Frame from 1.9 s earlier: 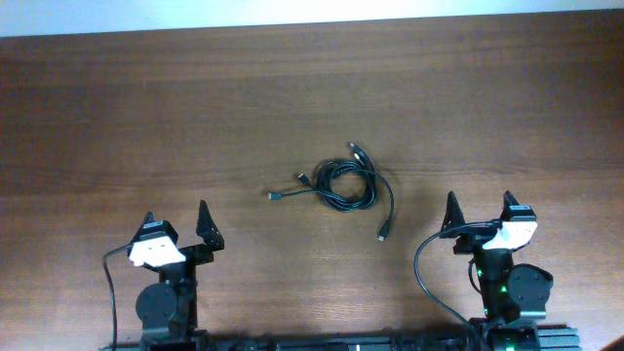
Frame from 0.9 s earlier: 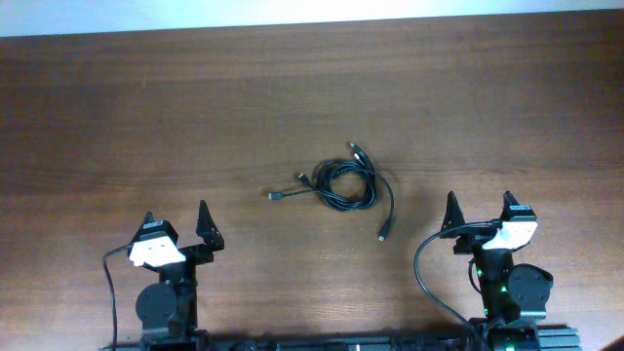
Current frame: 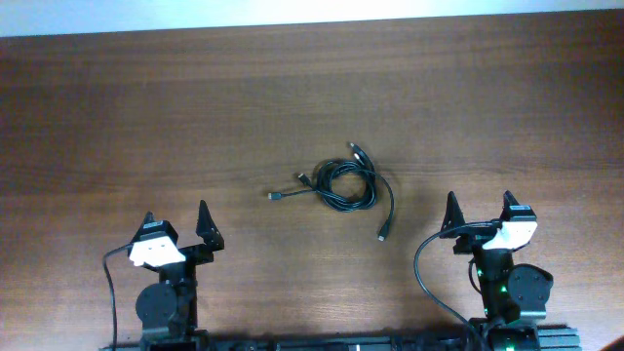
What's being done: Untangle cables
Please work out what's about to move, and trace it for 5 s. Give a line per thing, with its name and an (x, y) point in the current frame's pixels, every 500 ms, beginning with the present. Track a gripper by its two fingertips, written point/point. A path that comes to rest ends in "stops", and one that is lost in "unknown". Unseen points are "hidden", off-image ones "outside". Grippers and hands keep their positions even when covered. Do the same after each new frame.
robot's left gripper: (152, 214)/(200, 203) (152, 214)/(200, 203) (154, 213)/(202, 203) (154, 213)/(202, 203) (154, 213)/(202, 203) (148, 211)/(198, 201) (164, 206)/(214, 204) (175, 205)/(225, 210) (175, 203)/(225, 205) (202, 188)/(245, 192) (205, 189)/(247, 194)

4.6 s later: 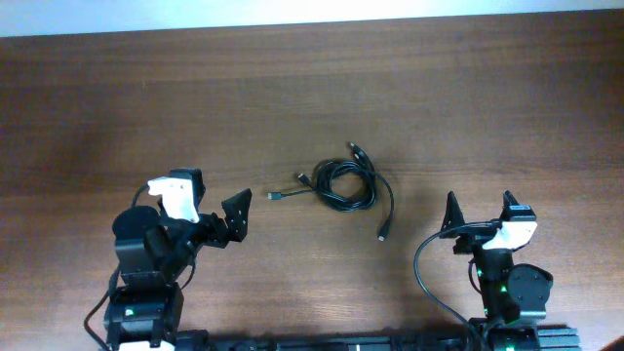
coiled black cable bundle: (346, 185) (346, 185) (346, 185) (346, 185) (346, 185) (346, 185) (347, 190) (348, 195) (334, 200) (311, 206) (297, 209)
robot's left gripper: (204, 188)/(246, 192) (208, 195)/(249, 199) (207, 189)/(249, 191) (215, 188)/(259, 187) (236, 196)/(273, 190) (289, 202)/(325, 197) (313, 203)/(348, 199) (327, 194)/(330, 194) (322, 198)/(323, 197) (286, 196)/(288, 196) (279, 193)/(280, 194)

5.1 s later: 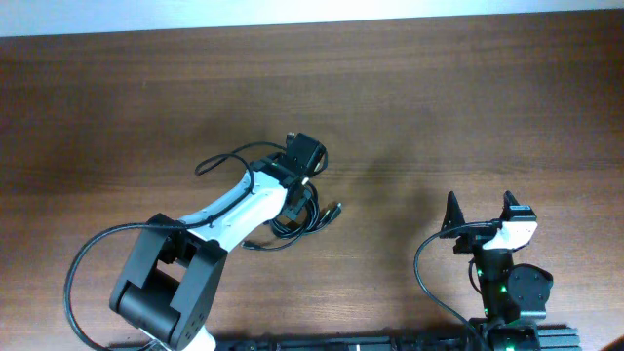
coiled black cable bundle: (294, 210) (293, 208) (283, 182) (279, 172) (279, 173) (279, 173) (274, 173) (268, 173) (268, 168) (264, 179) (265, 177)
robot's left gripper: (277, 192)/(278, 193) (275, 188)/(277, 189) (275, 163)/(277, 165) (245, 131)/(282, 156) (204, 153)/(254, 163) (228, 179)/(274, 179) (223, 186)/(263, 173) (231, 181)/(256, 174) (247, 178)/(252, 177) (239, 189)/(244, 187) (243, 186)/(248, 185)

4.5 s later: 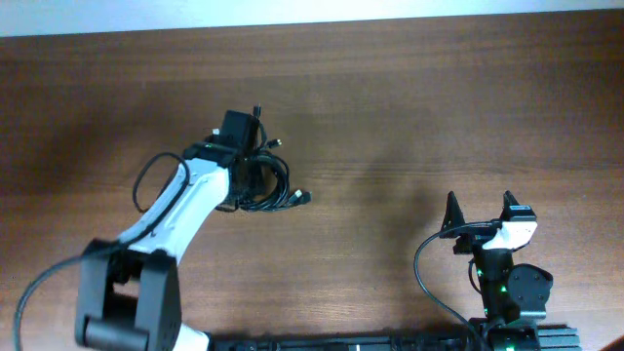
coiled black cable bundle: (264, 179) (265, 177) (266, 175) (270, 170) (277, 171) (274, 167) (298, 176) (322, 185) (331, 190) (331, 194) (323, 193)
robot's left gripper: (239, 189)/(244, 187) (243, 186)/(248, 185) (241, 185)/(245, 184) (246, 182)/(250, 181) (253, 184)/(258, 182) (254, 184)/(258, 181) (262, 185)/(265, 182) (297, 185)/(301, 186) (312, 189)/(317, 190) (264, 165)/(295, 173) (285, 180)/(304, 194)
robot's right gripper: (452, 193)/(502, 193) (452, 193)/(502, 193) (452, 193)/(502, 193) (452, 193)/(502, 193) (427, 202)/(456, 197) (416, 211)/(439, 207) (400, 174)/(417, 179) (344, 187)/(360, 191) (343, 195)/(345, 195) (341, 197)/(342, 197) (333, 199)/(334, 199)

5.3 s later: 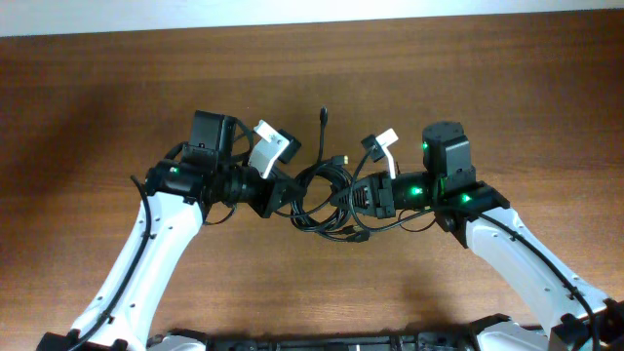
coiled black cable bundle: (324, 194) (291, 172) (285, 166) (286, 164) (288, 163) (289, 163) (296, 167) (309, 176) (318, 181) (336, 171) (310, 160)
robot's left gripper: (299, 188)/(301, 190) (275, 177)/(277, 177) (253, 175)/(254, 172) (275, 182)/(276, 178) (287, 185)/(288, 181) (261, 177)/(264, 175) (277, 167)/(280, 167) (294, 183)/(297, 184) (301, 185)/(303, 185) (323, 172)/(325, 173) (295, 159)/(297, 159)
robot's right gripper: (334, 200)/(334, 200) (330, 198)/(338, 192) (316, 205)/(336, 199) (289, 216)/(310, 203) (304, 203)/(305, 203) (297, 227)/(297, 227) (307, 186)/(307, 186) (316, 164)/(317, 164) (327, 164)/(328, 164) (329, 183)/(329, 183) (316, 186)/(338, 190)

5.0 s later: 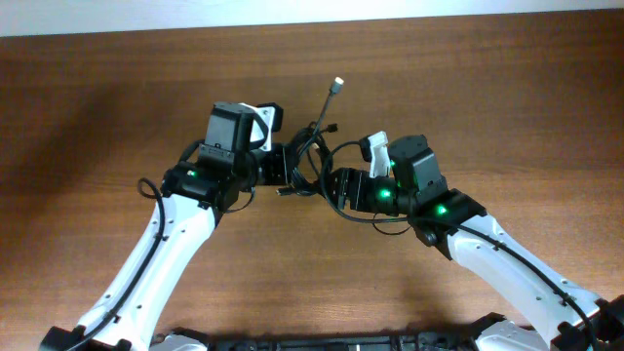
coiled black cable bundle: (310, 160) (303, 164) (296, 168) (290, 170) (289, 169) (309, 171) (328, 173) (304, 167) (285, 167) (288, 172) (299, 175)
robot's left gripper: (295, 159)/(297, 159) (273, 169)/(274, 167) (276, 172)/(277, 170) (286, 172)/(287, 171) (282, 174)/(283, 172) (294, 171)/(296, 170) (317, 175)/(319, 175) (301, 163)/(302, 162) (262, 170)/(263, 168) (270, 162)/(272, 161) (284, 171)/(285, 172)
robot's right gripper: (316, 186)/(338, 190) (311, 191)/(328, 199) (304, 188)/(315, 208) (305, 175)/(310, 190) (293, 186)/(293, 187) (311, 176)/(311, 176) (324, 182)/(324, 183) (312, 173)/(329, 187) (323, 187)/(340, 199) (320, 187)/(344, 200) (329, 186)/(348, 193)

